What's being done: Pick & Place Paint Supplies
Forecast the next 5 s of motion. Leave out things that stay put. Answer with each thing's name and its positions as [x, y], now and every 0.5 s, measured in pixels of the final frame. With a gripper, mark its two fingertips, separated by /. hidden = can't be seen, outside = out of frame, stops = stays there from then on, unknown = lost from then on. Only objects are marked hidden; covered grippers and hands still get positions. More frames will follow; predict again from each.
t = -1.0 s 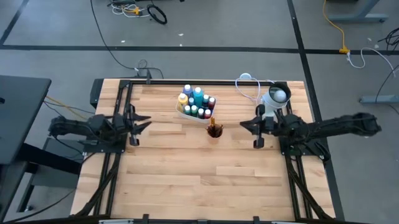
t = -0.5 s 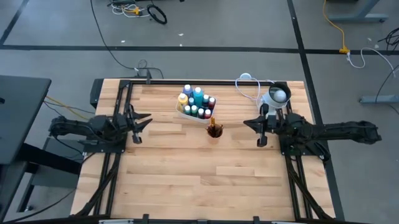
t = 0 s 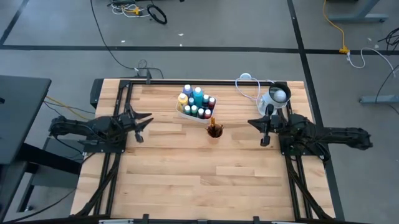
robot's left gripper: [152, 114]/[154, 118] [154, 117]/[155, 121] [155, 123]/[156, 127] [156, 130]/[156, 135] [157, 134]/[156, 139] stops

